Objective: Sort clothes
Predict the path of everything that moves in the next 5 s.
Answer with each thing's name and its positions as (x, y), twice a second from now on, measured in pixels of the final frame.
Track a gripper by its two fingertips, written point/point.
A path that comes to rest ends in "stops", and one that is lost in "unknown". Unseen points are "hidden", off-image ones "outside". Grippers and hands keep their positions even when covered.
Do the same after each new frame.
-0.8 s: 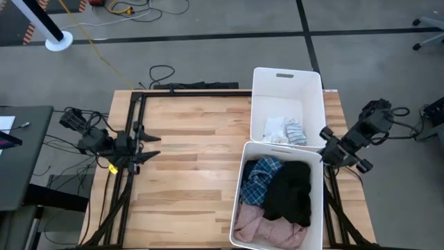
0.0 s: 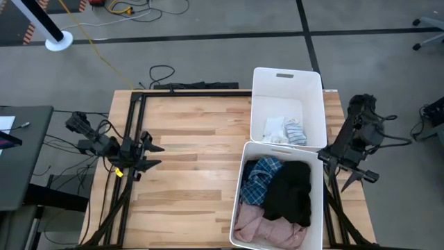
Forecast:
robot's right gripper: (341, 193)/(329, 187) (349, 198)/(336, 192) (352, 185)/(339, 180) (345, 184)/(332, 178) (351, 184)/(338, 178) (367, 194)/(353, 192) (376, 202)/(363, 201) (373, 209)/(361, 208) (367, 211)/(356, 210) (359, 212)/(349, 212) (356, 212)/(346, 211)

